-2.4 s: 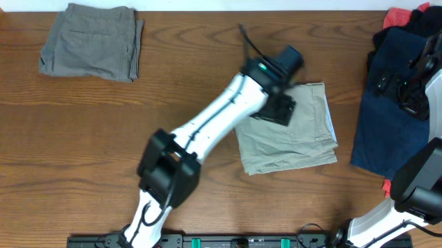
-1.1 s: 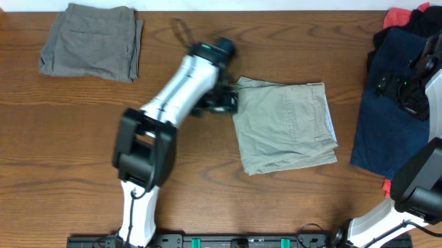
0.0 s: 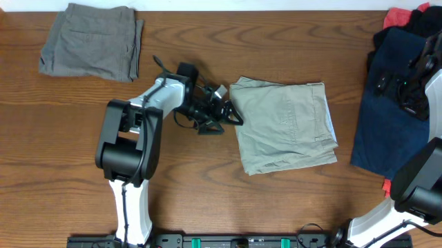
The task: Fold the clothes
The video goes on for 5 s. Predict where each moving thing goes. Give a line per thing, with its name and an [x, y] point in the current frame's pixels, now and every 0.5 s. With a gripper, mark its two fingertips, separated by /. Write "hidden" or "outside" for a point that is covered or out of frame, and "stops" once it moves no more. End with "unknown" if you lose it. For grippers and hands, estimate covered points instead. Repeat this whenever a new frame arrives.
folded khaki shorts: [284, 125] [284, 125] [282, 125] [262, 116] [207, 89] [170, 64] [142, 45] [120, 39] [116, 37] [108, 34] [104, 34]
robot's left gripper: [225, 132]/[244, 125] [237, 136]/[248, 133] [245, 128]/[248, 127] [220, 113]/[221, 113] [166, 92]/[167, 92] [134, 54]/[134, 54] [107, 29]/[108, 29] [93, 17]/[94, 17] [90, 13]/[91, 13] [82, 2]/[83, 2] [79, 3]/[79, 3]

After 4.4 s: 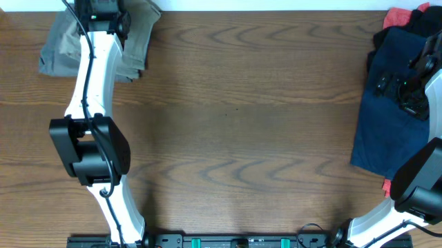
folded khaki shorts: [109, 34] [105, 33] [101, 37] [97, 39] stops
robot's left gripper: [84, 5]/[85, 5] [81, 2]/[82, 2] [61, 12]/[77, 9] [51, 21]/[86, 15] [83, 48]/[119, 38] [86, 82]/[126, 66] [121, 158]/[161, 149] [121, 183]/[159, 171] [125, 172]/[161, 161] [134, 161]/[164, 152] [121, 156]/[148, 144]

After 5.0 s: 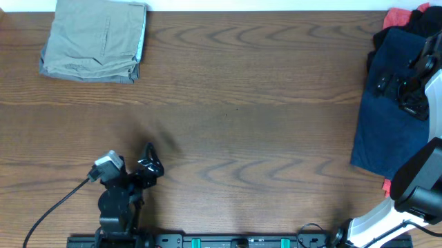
robot's left gripper: [121, 156]/[148, 144] [110, 146]/[141, 135] [110, 143]/[146, 137] stops
robot's right gripper: [376, 94]/[409, 111] [377, 94]/[409, 111] [376, 94]/[409, 111] [377, 94]/[409, 111] [377, 94]/[409, 111] [376, 94]/[408, 111] [395, 72]/[433, 91] [413, 81]/outside [396, 97]/outside [337, 121]/[375, 119] [325, 132]/[360, 128]

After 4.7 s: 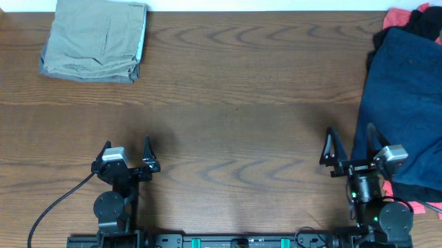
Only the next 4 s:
robot's right gripper: [330, 127]/[366, 123] [322, 133]/[356, 129] [314, 139]/[346, 137] stops

